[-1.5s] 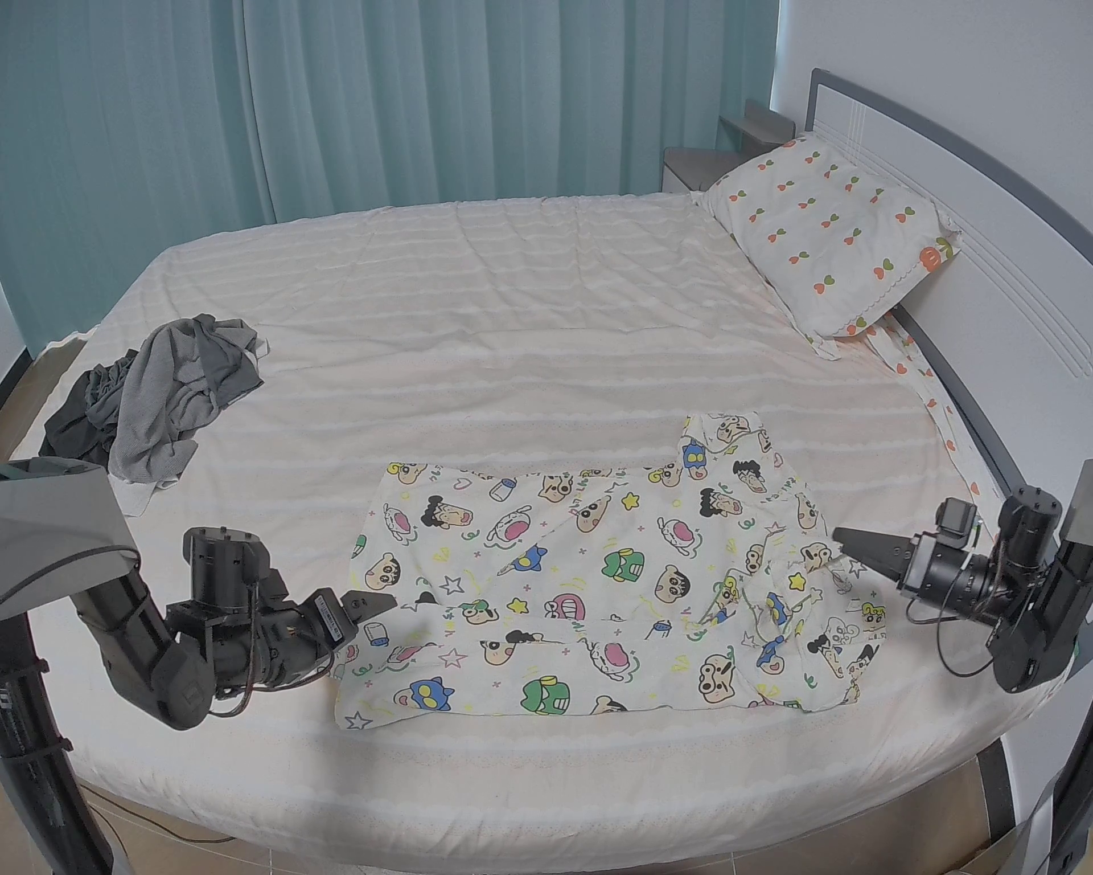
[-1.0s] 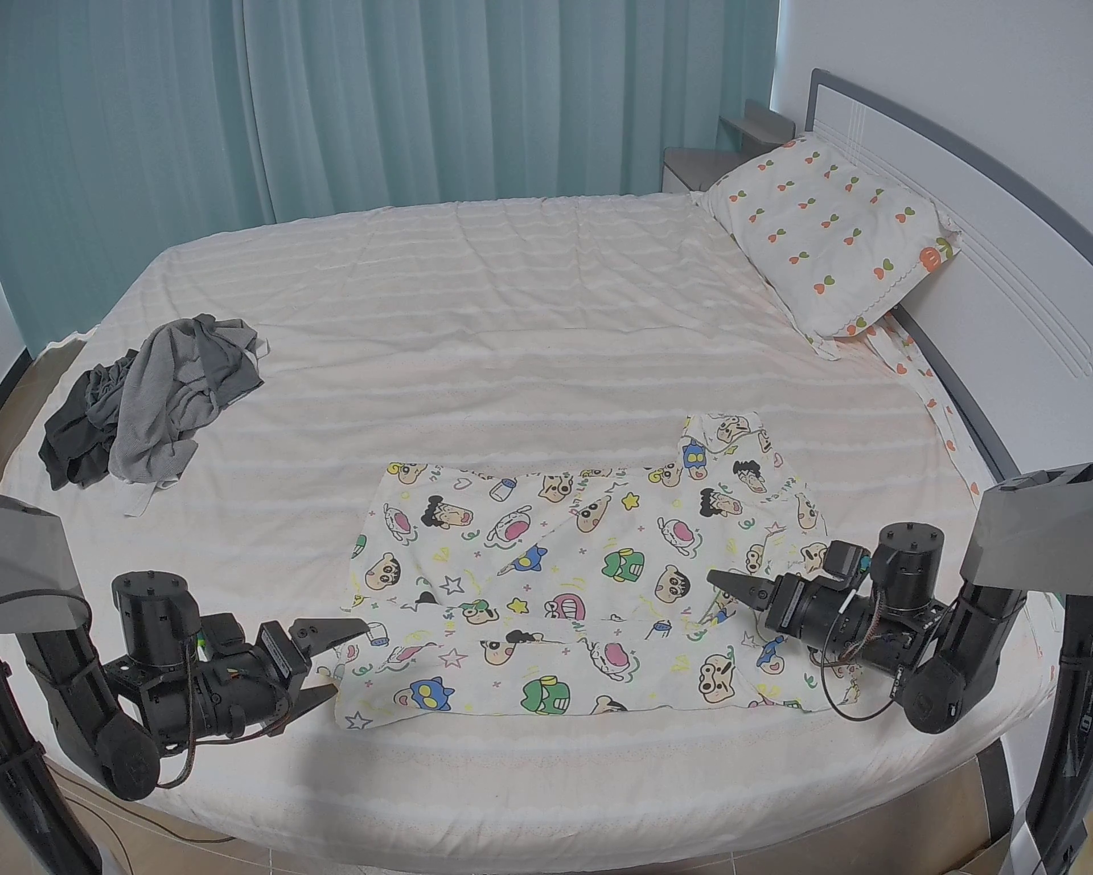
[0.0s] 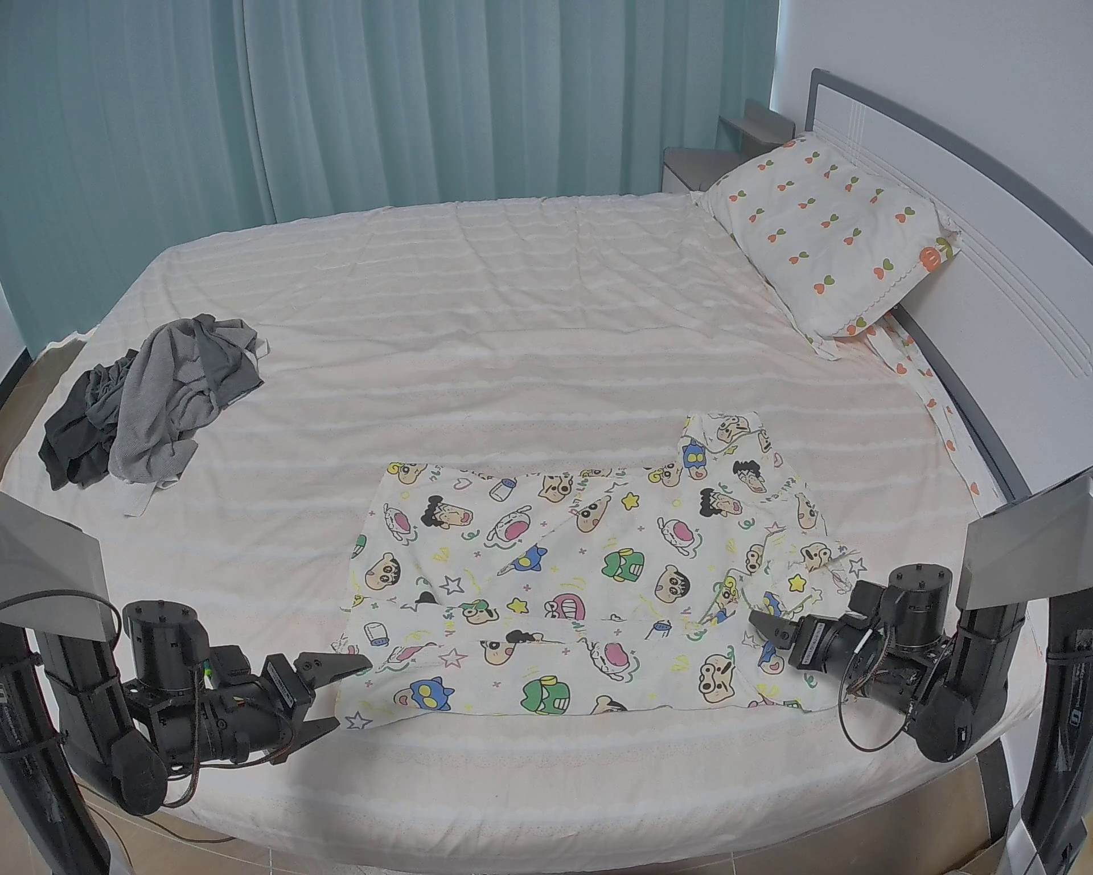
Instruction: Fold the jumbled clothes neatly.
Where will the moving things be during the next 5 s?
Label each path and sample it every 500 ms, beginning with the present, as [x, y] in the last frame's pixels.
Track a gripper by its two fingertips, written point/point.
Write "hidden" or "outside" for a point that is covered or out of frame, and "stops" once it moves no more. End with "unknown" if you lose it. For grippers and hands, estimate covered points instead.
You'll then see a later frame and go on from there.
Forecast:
robot's right gripper: [753, 615]/[811, 624] [781, 590]/[834, 603] [785, 594]/[808, 600] [801, 595]/[804, 596] [848, 565]/[850, 566] [826, 555]/[841, 560] [741, 566]/[792, 562] [734, 566]/[785, 552] [725, 587]/[775, 572] [741, 588]/[744, 587] [728, 562]/[730, 561]

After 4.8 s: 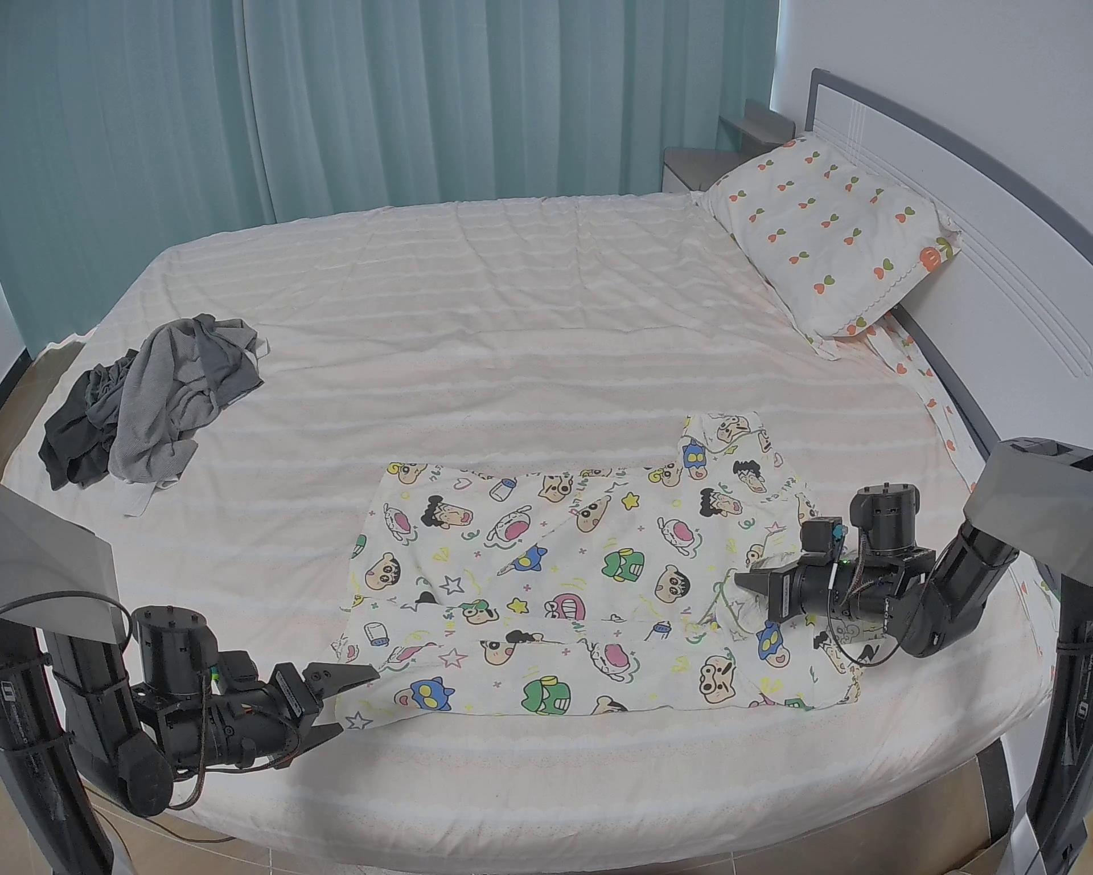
robot's right gripper: [735, 575]/[737, 574] [722, 546]/[725, 545] [683, 552]/[736, 530] [692, 577]/[743, 554] [688, 587]/[743, 561] [709, 592]/[765, 569] [760, 584]/[806, 567] [778, 581]/[811, 570] [779, 578]/[809, 571] [768, 584]/[795, 574] [777, 583]/[779, 582]

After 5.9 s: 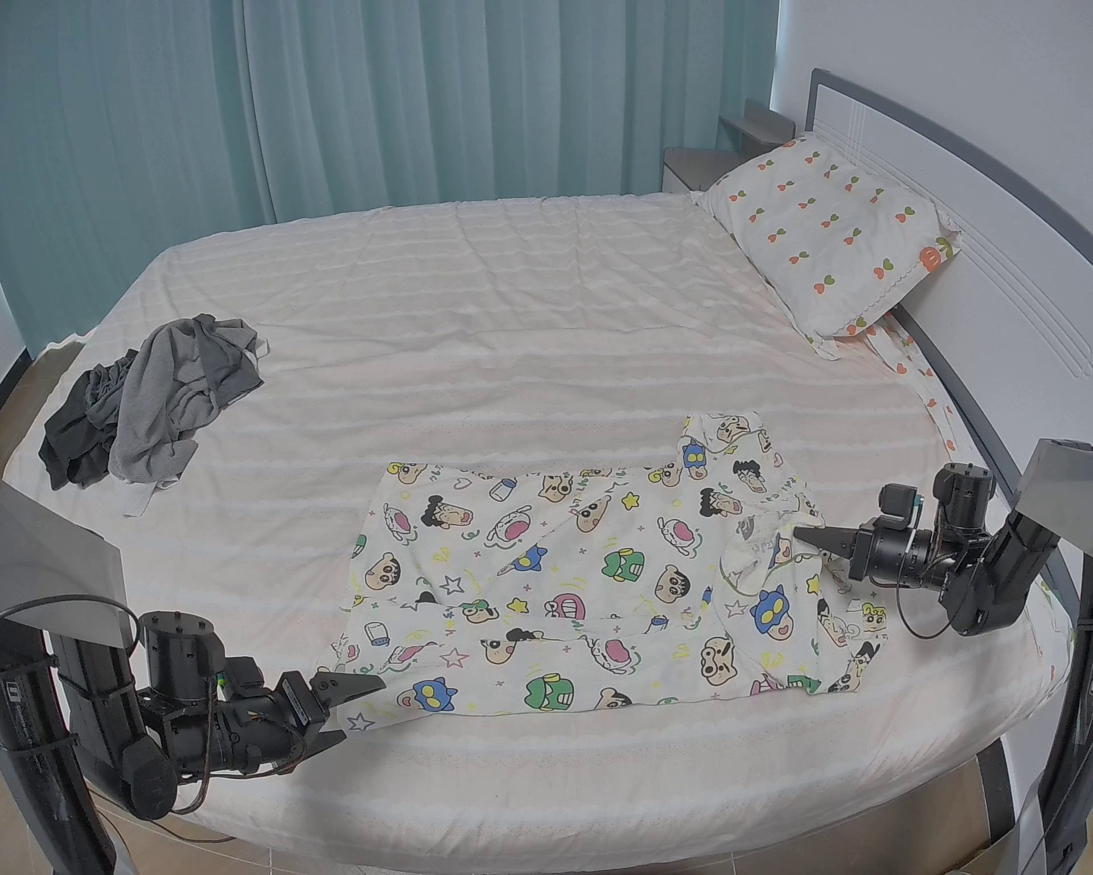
robot's right gripper: [797, 529]/[798, 529] [800, 542]/[801, 541] [801, 581]/[801, 580] [789, 637]/[789, 636] [784, 692]/[785, 691] [791, 706]/[802, 697] [803, 681]/[829, 650] [735, 675]/[756, 654] [681, 673]/[708, 671] [718, 667]/[741, 664] [806, 654]/[827, 663]

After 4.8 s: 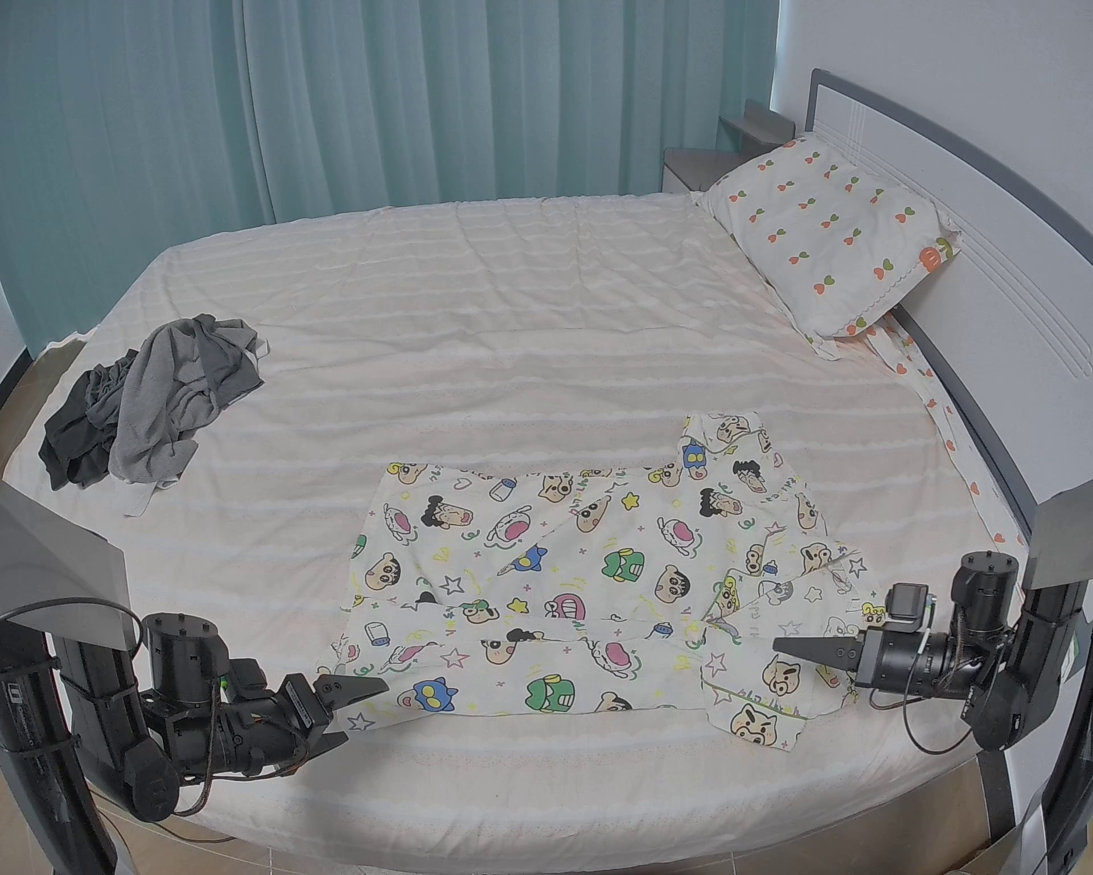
white cartoon-print shirt: [617, 590] [617, 590] [617, 590] [617, 590] [617, 588] [616, 587] [615, 585] [615, 586] [615, 586] [615, 598] [615, 627]
robot's left gripper: [345, 737]/[383, 687] [345, 737]/[383, 687] [346, 737]/[384, 688] [346, 737]/[384, 688] [346, 737]/[384, 688] [346, 737]/[384, 688] [345, 729]/[383, 681] [348, 736]/[385, 688] [338, 700]/[364, 643] [325, 634]/[332, 565] [332, 596]/[357, 544]
robot's right gripper: [785, 642]/[805, 650] [811, 670]/[834, 678] [788, 666]/[813, 673] [799, 666]/[801, 666] [818, 640]/[819, 640] [814, 620]/[815, 621] [818, 604]/[819, 604] [818, 602]/[834, 615] [857, 563]/[873, 574] [877, 539]/[891, 548] [876, 542]/[890, 550]

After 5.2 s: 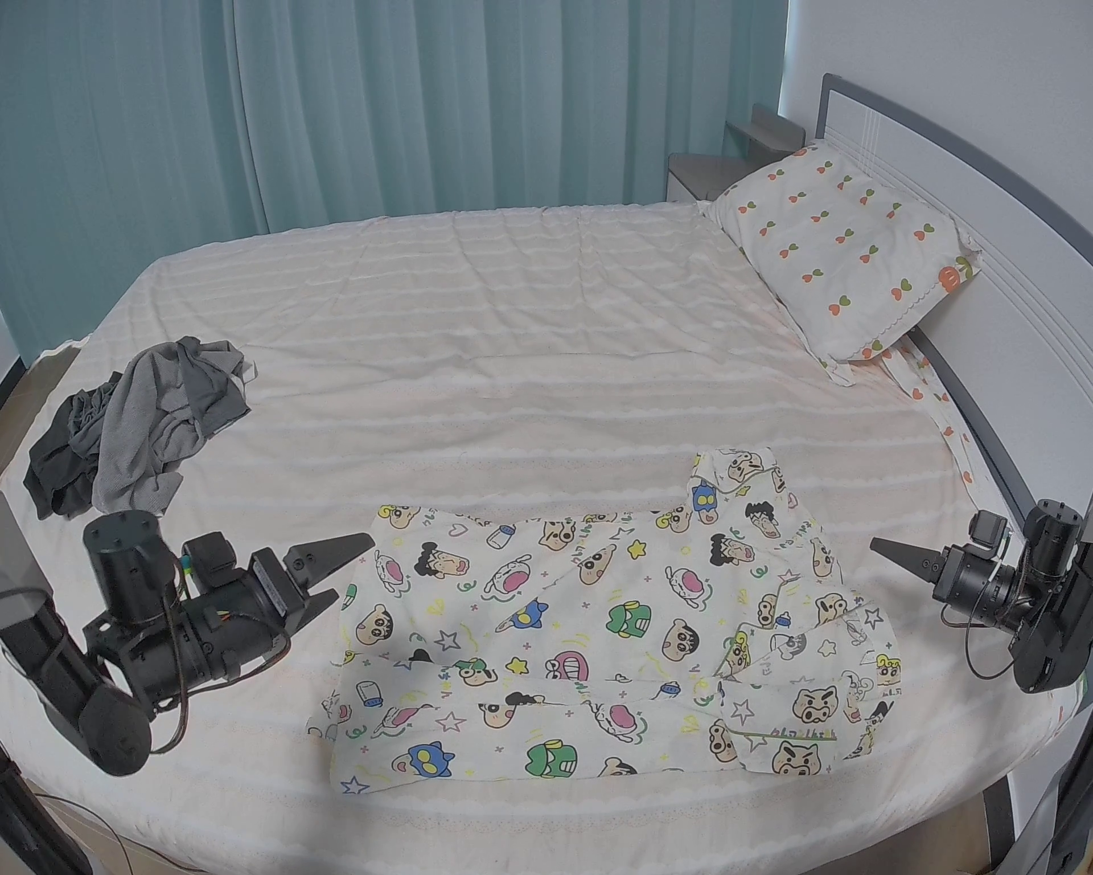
robot's left gripper: [336, 596]/[372, 543] [335, 547]/[394, 506] [343, 564]/[401, 525] [363, 556]/[418, 515] [355, 544]/[410, 502] [352, 544]/[409, 507] [382, 534]/[385, 532] [372, 505]/[375, 503] [363, 462]/[365, 460] [368, 486]/[370, 484] [343, 517]/[404, 486]
robot's right gripper: [875, 542]/[889, 551] [871, 549]/[885, 558] [866, 563]/[879, 573] [864, 567]/[877, 576] [864, 568]/[876, 577] [863, 568]/[876, 577] [862, 571]/[875, 580] [858, 578]/[873, 584] [858, 577]/[873, 583] [851, 555]/[867, 569] [834, 584]/[854, 594]

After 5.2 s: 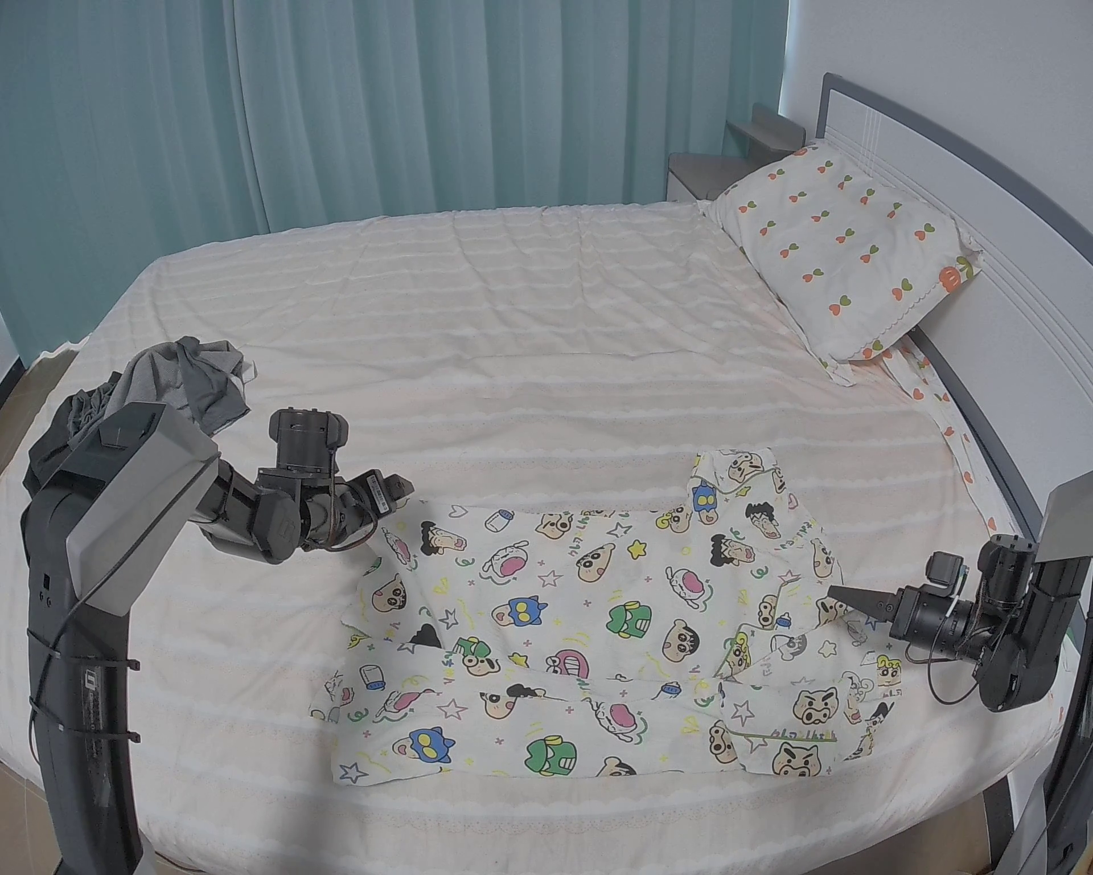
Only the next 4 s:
robot's left gripper: [350, 523]/[412, 494] [381, 532]/[422, 513] [390, 514]/[393, 512] [387, 495]/[390, 494] [385, 498]/[388, 496] [386, 493]/[390, 491] [387, 495]/[390, 493] [386, 493]/[389, 492] [382, 477]/[385, 475]
robot's right gripper: [832, 591]/[853, 599] [828, 595]/[849, 602] [830, 563]/[854, 571] [817, 479]/[849, 499] [773, 479]/[810, 489] [767, 472]/[808, 479] [729, 481]/[771, 485] [758, 480]/[760, 480] [773, 457]/[775, 457]

